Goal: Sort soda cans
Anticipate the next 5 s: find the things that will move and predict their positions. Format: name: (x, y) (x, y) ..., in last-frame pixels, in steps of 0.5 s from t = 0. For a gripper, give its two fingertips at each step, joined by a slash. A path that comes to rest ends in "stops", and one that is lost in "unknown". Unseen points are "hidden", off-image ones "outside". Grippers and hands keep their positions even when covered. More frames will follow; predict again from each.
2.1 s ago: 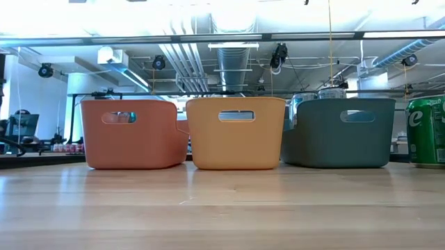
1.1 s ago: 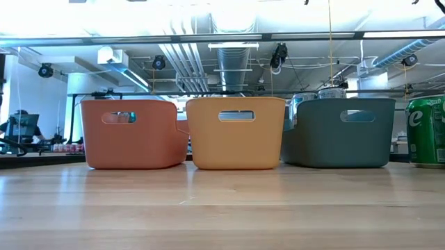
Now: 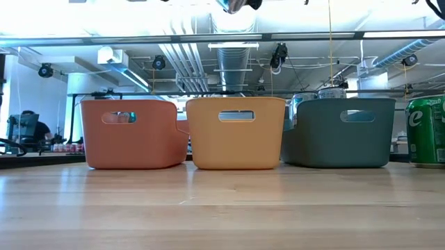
teal and silver soda can: (225, 0) (229, 1) (229, 1) (226, 4) (199, 41) (168, 83) (149, 109) (143, 119) (137, 124) (133, 125) (131, 125)
left gripper: outside outside outside outside outside outside (154, 107)/(148, 104) (150, 117)/(145, 113) (153, 119)/(143, 113) (166, 85)/(156, 87) (180, 56)/(170, 65)

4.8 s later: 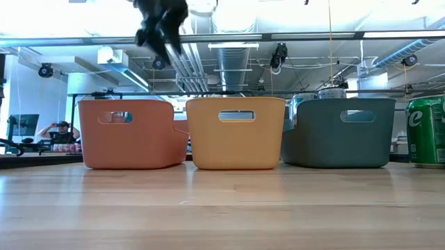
green Sprite can: (431, 132) (431, 132) (431, 132) (431, 132) (430, 132) (425, 131) (423, 130) (430, 130) (429, 130) (424, 126) (390, 82)
left gripper: (180, 56)/(170, 65) outside outside (218, 1)/(213, 0) (207, 3)/(203, 1) outside outside outside outside outside outside
right gripper: outside (369, 33)/(353, 18) (394, 72)/(437, 76) (423, 88)/(437, 91) (418, 107)/(433, 107) (407, 116)/(428, 113) (402, 121)/(426, 116) (422, 122)/(434, 116) (433, 127)/(428, 119) (425, 126)/(424, 117) (388, 75)/(400, 69)

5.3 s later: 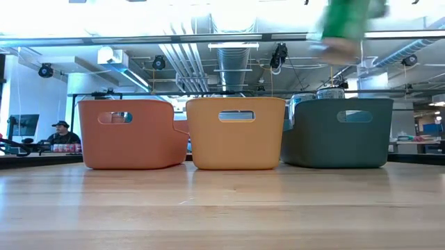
green Sprite can: (346, 26) (235, 47) (238, 97) (241, 127) stops
right gripper: (344, 0)/(363, 0) (230, 44)/(249, 46) (237, 95)/(245, 93) (242, 127)/(241, 122) (247, 120)/(244, 114) (273, 71)/(277, 63) (365, 37)/(369, 28) (444, 76)/(444, 73) outside outside outside

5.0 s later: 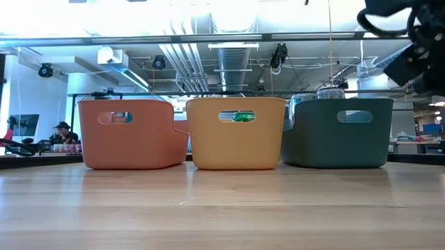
green Sprite can: hidden (424, 29) (330, 45) (236, 62) (242, 111) (241, 128) stops
right gripper: outside outside outside (235, 59)/(252, 54) (247, 109)/(250, 105) (251, 125)/(251, 119) (252, 98)/(259, 99) (278, 77)/(296, 81) (324, 84)/(354, 81) (314, 108)/(341, 108) (320, 111)/(344, 111)

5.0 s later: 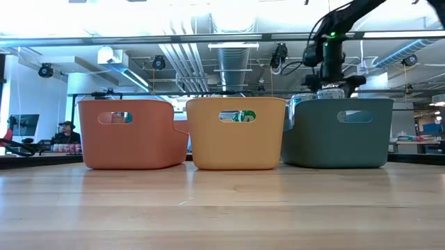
green Sprite can: hidden hidden hidden hidden hidden hidden hidden (279, 63) (244, 72) (222, 89) (226, 106)
right gripper: (320, 111)/(344, 111) (324, 113)/(345, 112) (327, 115)/(343, 113) (324, 119)/(342, 117) (325, 121)/(343, 120) (325, 124)/(344, 122) (324, 121)/(345, 120) (293, 83)/(314, 83) (239, 68)/(259, 70) (220, 85)/(236, 86) (225, 103)/(236, 101)

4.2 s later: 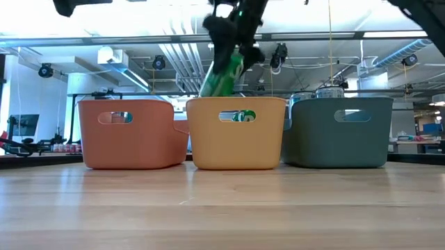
green Sprite can: (220, 78) (224, 96) (227, 113) (229, 124) stops
green Sprite can: hidden hidden hidden hidden hidden hidden hidden hidden (351, 85) (304, 62) (234, 46)
left gripper: (113, 1)/(108, 0) (114, 2)/(110, 1) (115, 3)/(111, 1) (115, 3)/(111, 1) outside (108, 3)/(104, 1) (106, 14)/(102, 12) outside outside outside outside
right gripper: (217, 74)/(236, 76) (222, 92)/(236, 92) (227, 110)/(235, 107) (243, 96)/(252, 96) (297, 75)/(320, 76) (339, 97)/(377, 96) (351, 112)/(386, 112) (348, 103)/(378, 103) (342, 89)/(367, 87) (294, 56)/(317, 61) (227, 37)/(250, 46)

